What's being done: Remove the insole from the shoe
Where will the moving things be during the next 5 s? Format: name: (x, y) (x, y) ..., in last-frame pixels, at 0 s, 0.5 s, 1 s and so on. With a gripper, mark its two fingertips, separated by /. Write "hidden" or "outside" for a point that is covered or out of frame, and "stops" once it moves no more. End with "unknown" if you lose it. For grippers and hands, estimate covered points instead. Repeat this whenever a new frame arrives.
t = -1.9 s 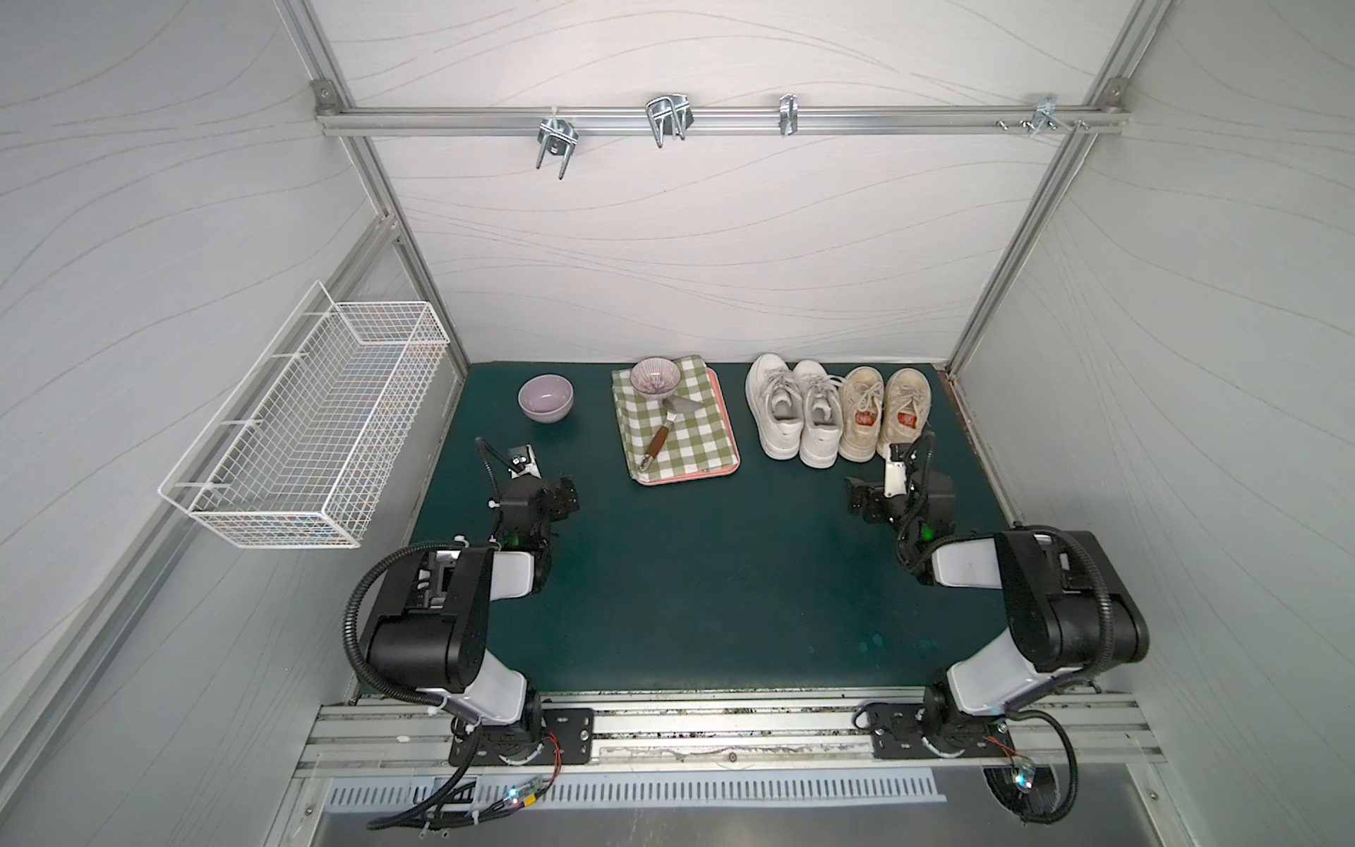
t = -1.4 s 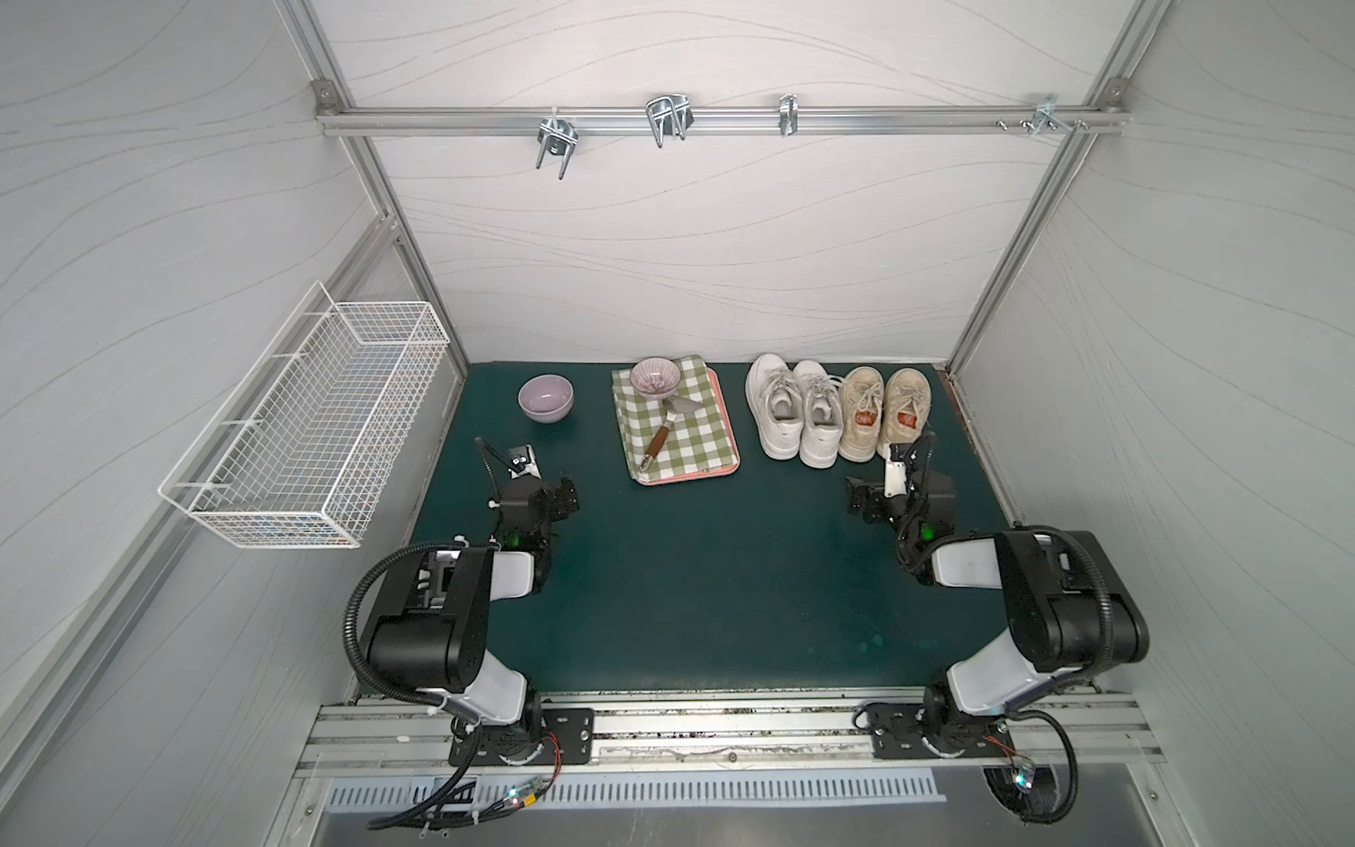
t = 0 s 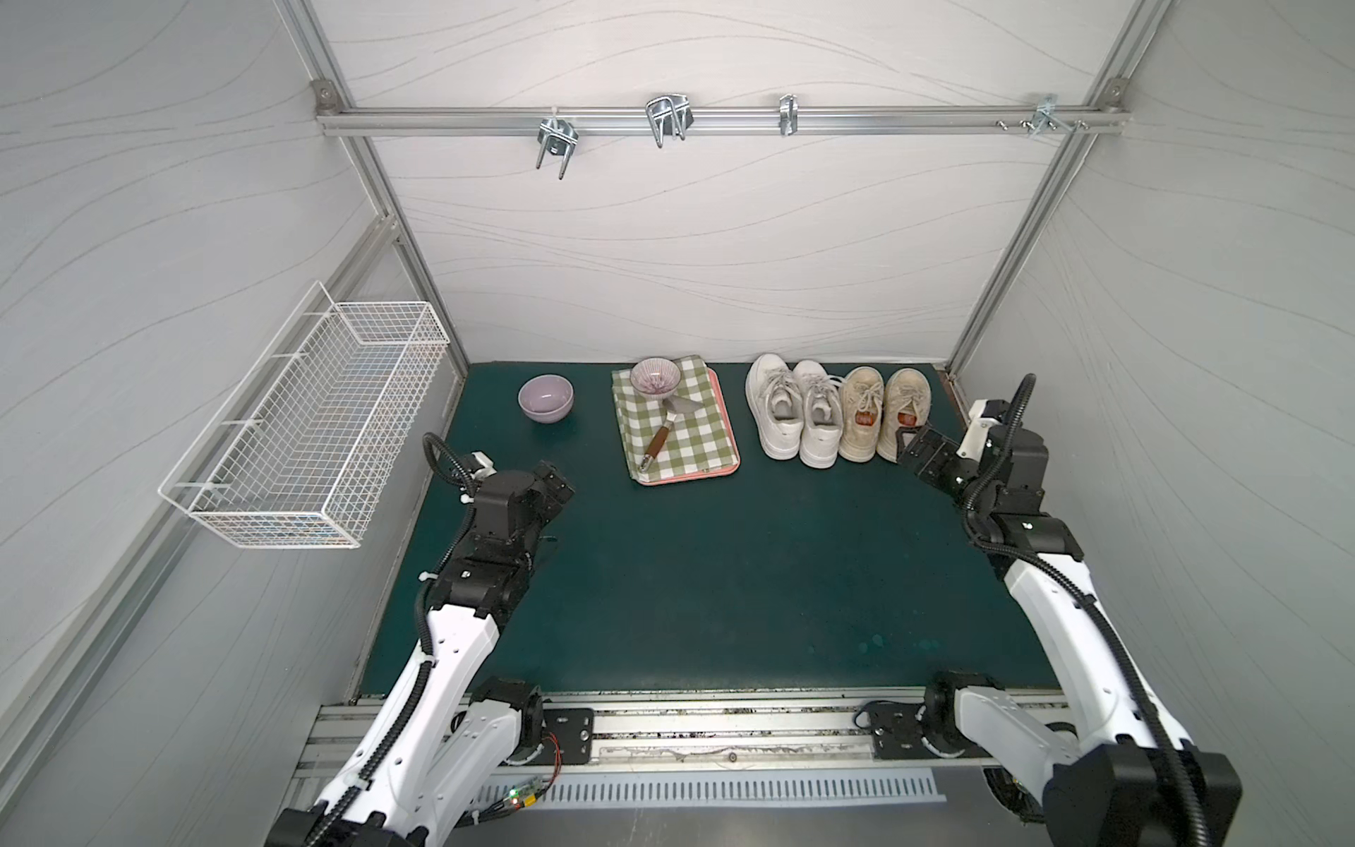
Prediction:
white sneaker: (775, 407) (775, 407) (775, 407) (775, 407) (774, 413) (773, 428) (782, 479) (788, 526) (777, 538) stops
robot's left gripper: (513, 503)/(554, 465) (600, 496)/(648, 479) (608, 512)/(656, 499) (609, 508)/(658, 496) (611, 508)/(659, 497) (614, 510)/(662, 499) (618, 517)/(665, 504) (616, 524)/(662, 511) (627, 538)/(674, 529) (705, 539)/(750, 547) (739, 544)/(774, 550)
robot's right gripper: (897, 431)/(939, 455) (804, 413)/(849, 420) (749, 409)/(785, 410) (750, 412)/(773, 410) (757, 415)/(768, 414) (763, 436)/(765, 435) (785, 484)/(787, 483) (779, 547)/(782, 546) (749, 550)/(774, 539) (813, 556)/(840, 556) (797, 564)/(821, 565)

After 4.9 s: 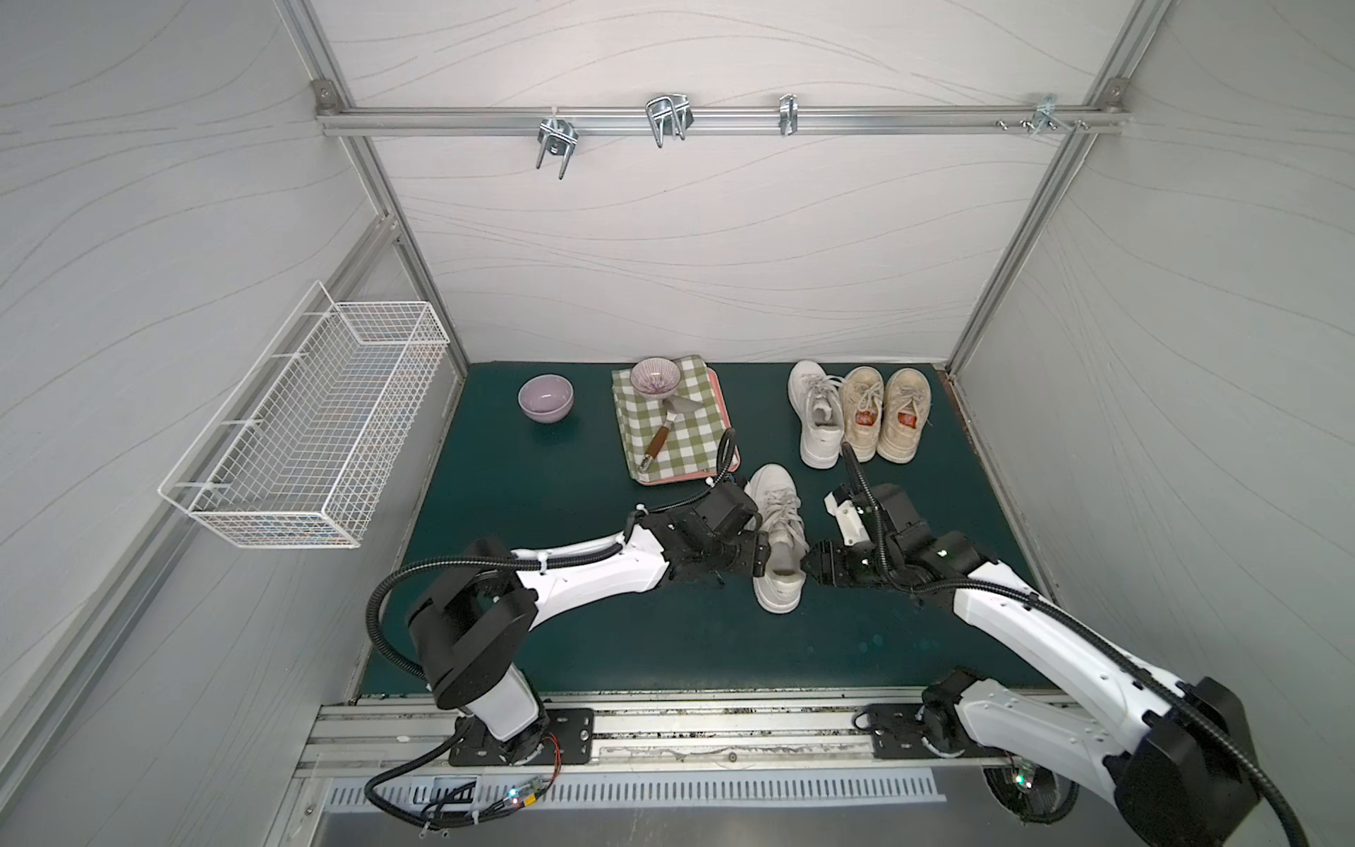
white sneaker: (777, 538) (772, 538) (754, 544) (739, 556) (739, 565) (739, 565) (739, 565) (738, 565) (733, 565) (728, 562) (723, 559)
robot's left gripper: (732, 545)/(770, 552) (747, 544)/(765, 548) (716, 544)/(719, 545) (711, 556)/(714, 558) (717, 561)/(720, 563) (717, 561)/(721, 563) (717, 561)/(724, 565) (713, 557)/(717, 560) (708, 556)/(711, 558) (701, 554)/(704, 555) (692, 553)/(695, 554)
robot's right gripper: (801, 565)/(826, 566) (775, 571)/(795, 569) (770, 555)/(794, 552) (767, 559)/(786, 553) (749, 548)/(764, 542) (749, 558)/(759, 553) (752, 550)/(760, 546) (760, 549)/(762, 548) (768, 549)/(769, 548) (779, 546)/(779, 545) (799, 534)/(800, 534)

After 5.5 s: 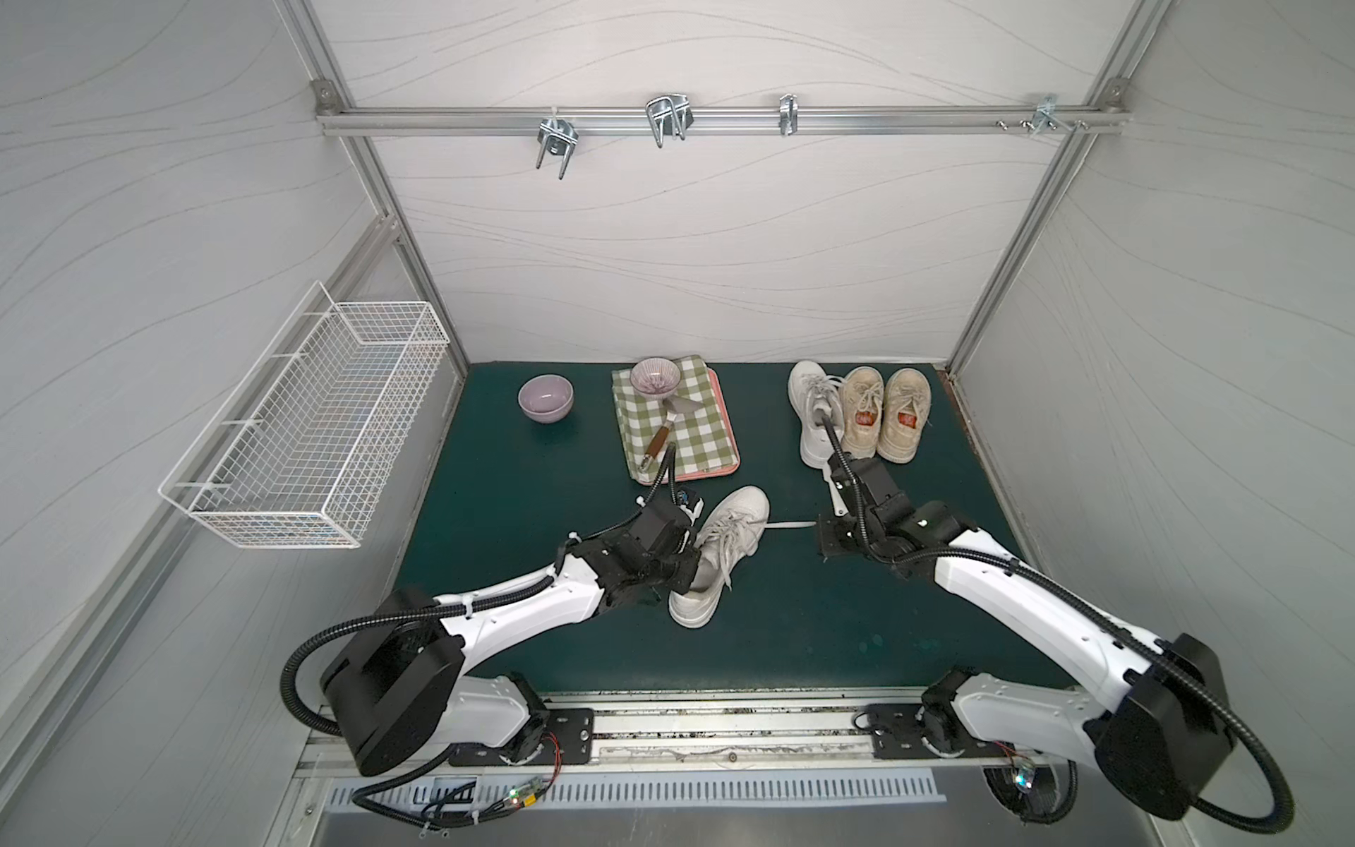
robot's right gripper: (822, 528)/(823, 528) (842, 526)/(842, 526) (792, 519)/(820, 513) (723, 547)/(748, 535) (709, 539)/(733, 529) (721, 536)/(728, 533) (731, 537)/(732, 537) (751, 542)/(752, 542) (775, 536)/(776, 536) (828, 522)/(828, 522) (850, 524)/(851, 524)

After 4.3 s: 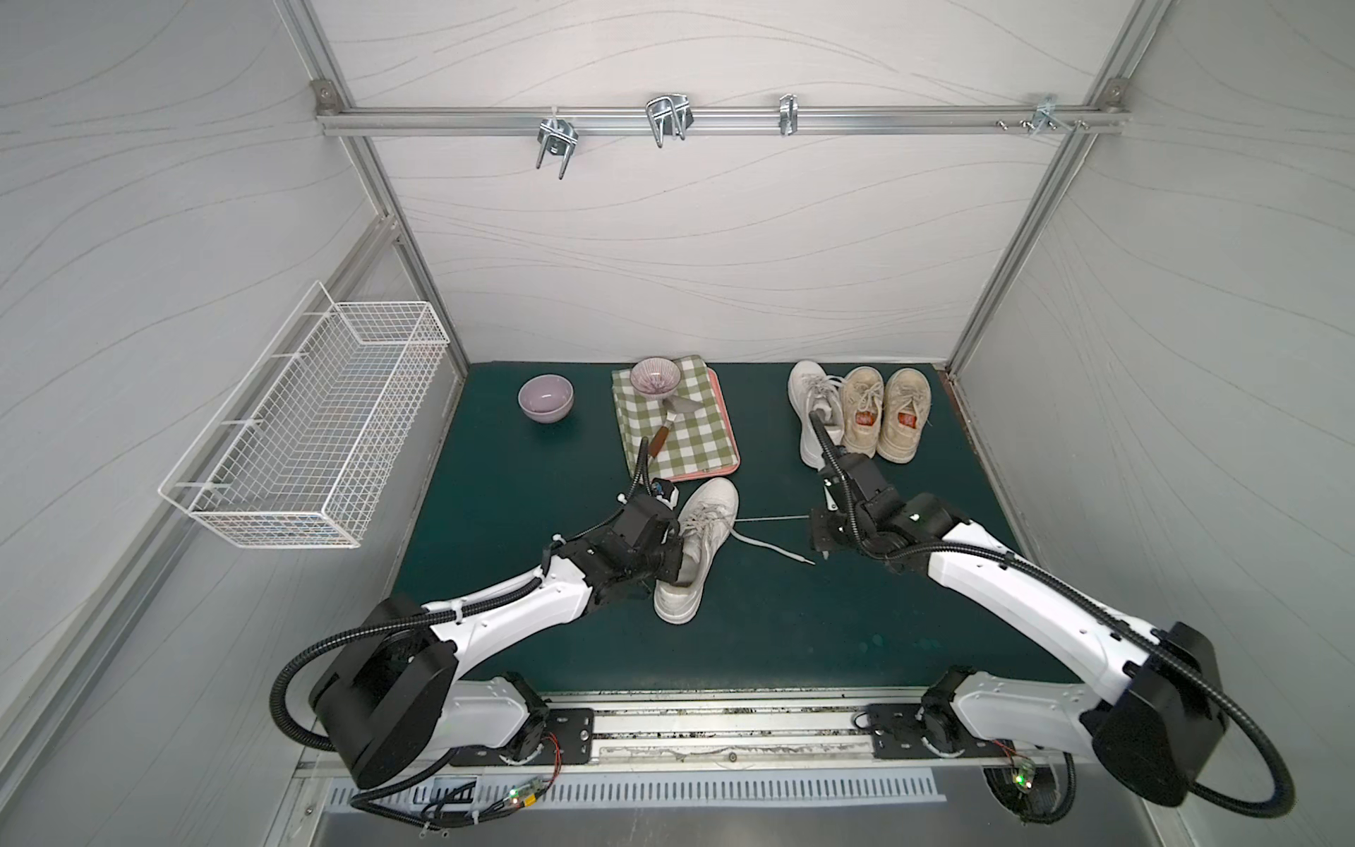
white sneaker: (694, 548) (694, 548) (694, 548) (708, 561) (720, 572) stops
robot's left gripper: (670, 542)/(673, 543) (670, 542)/(673, 543) (668, 542)/(672, 543) (683, 552)/(686, 553) (705, 565)/(709, 566) stops
robot's right gripper: (817, 522)/(818, 522) (841, 521)/(841, 521) (854, 525)/(854, 525) (775, 528)/(812, 517) (727, 543)/(755, 527) (731, 549)/(749, 537) (733, 542)/(743, 535) (742, 536)/(754, 529) (747, 528)/(767, 519) stops

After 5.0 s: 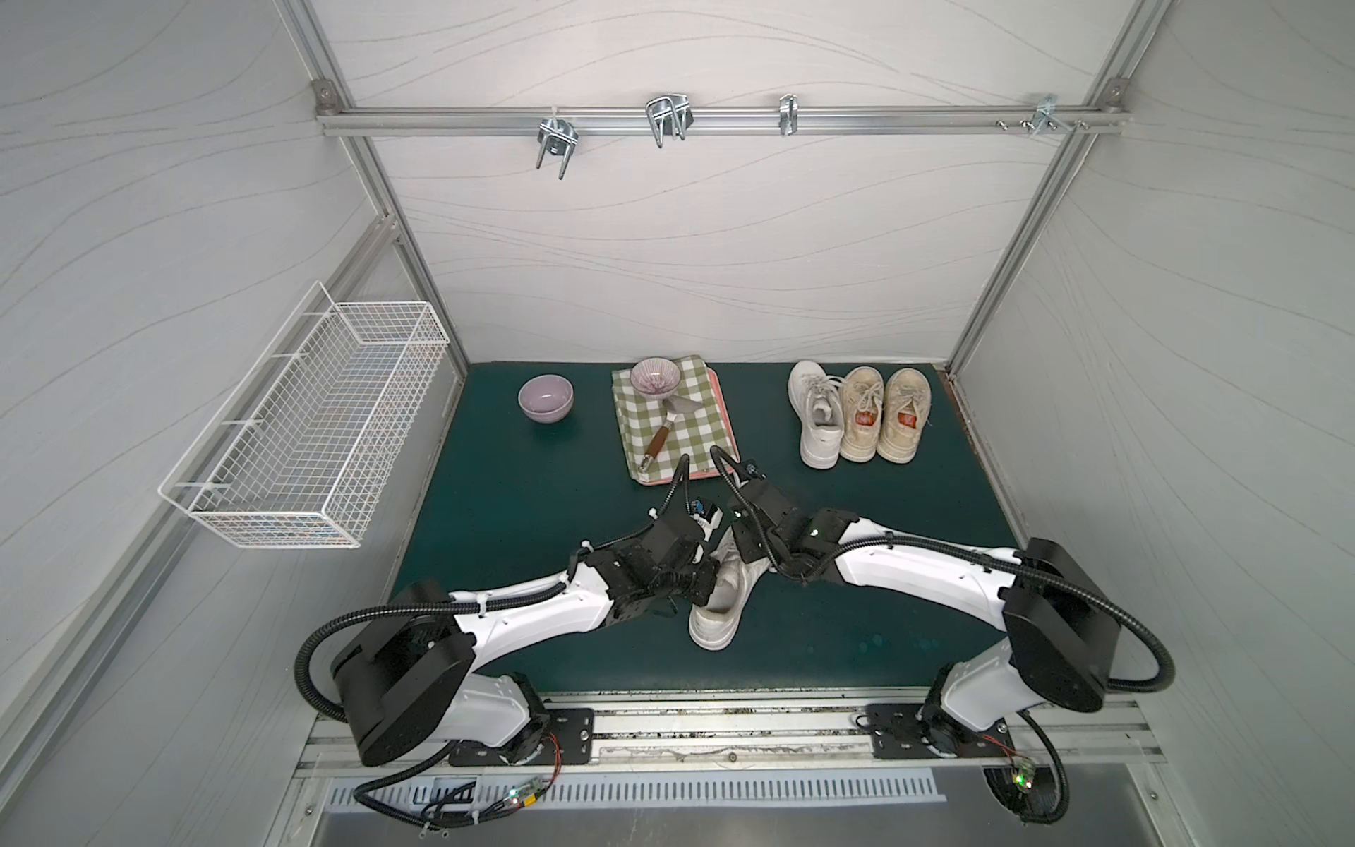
white sneaker: (728, 576) (735, 578) (731, 582) (727, 586) (719, 587) (712, 583) (694, 552) (709, 542) (720, 540) stops
robot's left gripper: (715, 568)/(719, 569) (719, 569)/(722, 570) (718, 567)/(722, 569) (706, 576)/(710, 578) (694, 579)/(697, 581) (691, 578)/(694, 579) (674, 548)/(678, 549) (690, 537)/(702, 537) (703, 531)/(726, 531) (704, 533)/(717, 533) (703, 531)/(707, 531)
robot's right gripper: (738, 526)/(761, 517) (749, 518)/(778, 511) (764, 477)/(806, 472) (773, 437)/(817, 439) (770, 418)/(818, 420) (809, 409)/(857, 419) (779, 455)/(825, 458) (755, 536)/(792, 530) (725, 528)/(749, 521) (723, 529)/(736, 525) (746, 519)/(749, 518)

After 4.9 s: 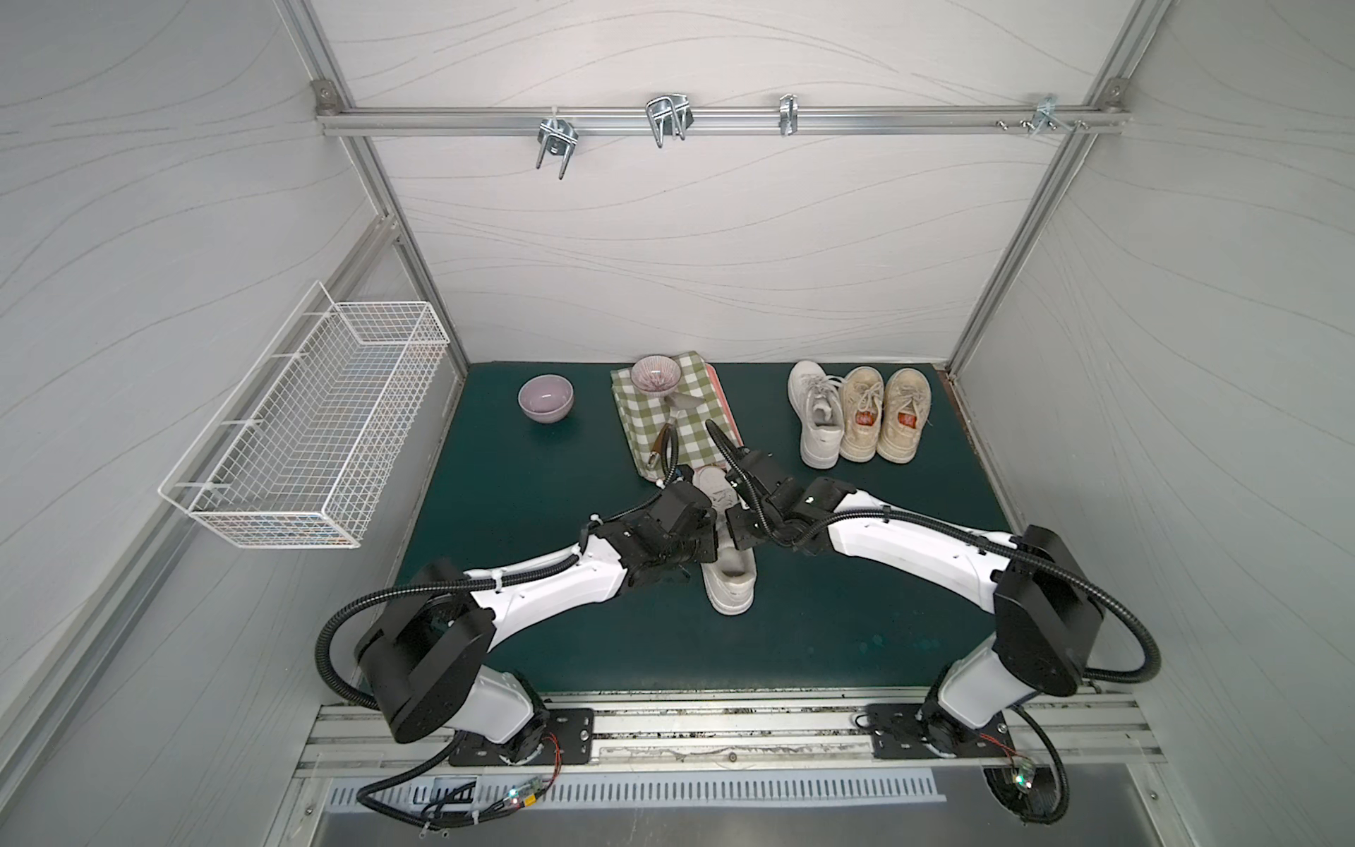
robot's right gripper: (739, 521)/(743, 520) (753, 523)/(755, 522) (727, 551)/(747, 539) (722, 567)/(754, 546) (715, 558)/(752, 538) (720, 525)/(754, 513) (716, 513)/(747, 504) (719, 515)/(748, 505) (723, 555)/(741, 545) (716, 549)/(731, 543) (735, 528)/(751, 523)

